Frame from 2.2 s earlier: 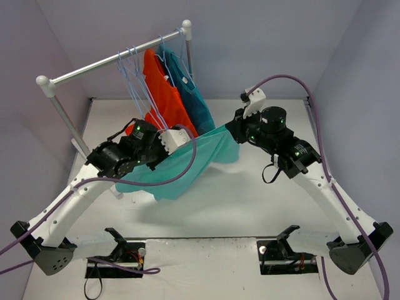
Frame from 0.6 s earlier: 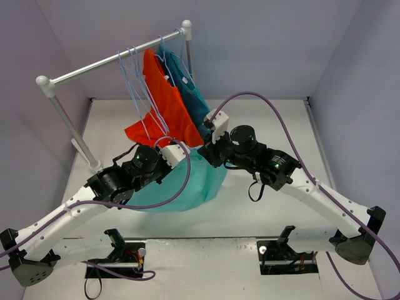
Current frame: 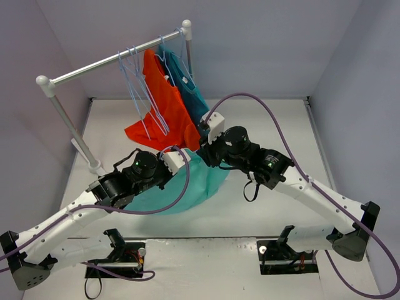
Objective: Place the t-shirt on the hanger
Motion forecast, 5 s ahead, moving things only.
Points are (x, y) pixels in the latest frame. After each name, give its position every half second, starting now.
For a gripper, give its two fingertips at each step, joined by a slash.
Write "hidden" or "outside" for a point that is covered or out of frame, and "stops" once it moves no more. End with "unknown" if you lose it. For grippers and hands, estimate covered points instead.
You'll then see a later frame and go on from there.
mint green t-shirt: (179, 184) (181, 184) (181, 182) (183, 181) (189, 179) (193, 176) (192, 150) (191, 141) (193, 148) (192, 151) (185, 148)
light blue hanger: (177, 160) (177, 161) (177, 161) (180, 161) (181, 151) (181, 145) (176, 108) (172, 94) (171, 98) (169, 103) (168, 107)
robot's left gripper: (174, 168)/(174, 168) (172, 170)/(172, 170) (173, 169)/(173, 169) (176, 169)/(176, 169) (167, 160)/(169, 164) (146, 148)/(151, 155) (90, 112)/(116, 122) (87, 116)/(113, 122) (127, 116)/(147, 119) (132, 116)/(139, 116) (129, 103)/(129, 103)
robot's right gripper: (198, 151)/(200, 149) (207, 147)/(216, 138) (210, 165)/(215, 151) (210, 163)/(211, 159) (213, 161)/(213, 161) (217, 157)/(217, 157) (216, 119)/(216, 119) (211, 126)/(211, 126) (209, 123)/(209, 123) (207, 127)/(207, 127) (206, 131)/(206, 131)

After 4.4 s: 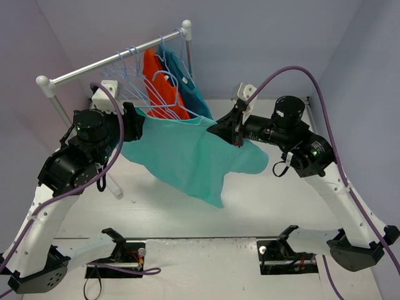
mint green t-shirt: (193, 152) (186, 148) (188, 156) (188, 159) (173, 103) (165, 130) (155, 145) (141, 138) (133, 142) (126, 148) (127, 150)
light blue hanger: (169, 103) (168, 107) (169, 113) (169, 110) (178, 42) (147, 77) (131, 93) (119, 81) (108, 87) (101, 97) (105, 101)
robot's left gripper: (132, 116)/(141, 117) (131, 106)/(131, 106) (117, 96)/(134, 102) (100, 100)/(123, 107) (41, 113)/(71, 110) (52, 117)/(80, 115) (49, 129)/(77, 126) (61, 153)/(89, 151) (73, 170)/(99, 169) (80, 178)/(107, 176) (80, 180)/(107, 177)
robot's right gripper: (207, 127)/(207, 127) (206, 130)/(206, 130) (208, 137)/(208, 137) (209, 133)/(209, 133) (217, 65)/(217, 65) (186, 110)/(186, 110) (162, 121)/(162, 121) (140, 109)/(140, 109) (126, 112)/(126, 112) (121, 129)/(129, 125) (177, 121)/(200, 108)

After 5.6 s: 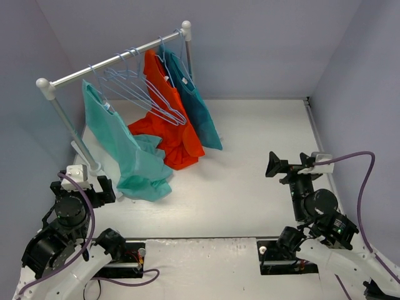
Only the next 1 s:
robot's right gripper: (270, 151)/(297, 152) (280, 151)/(307, 157) (281, 151)/(308, 158)

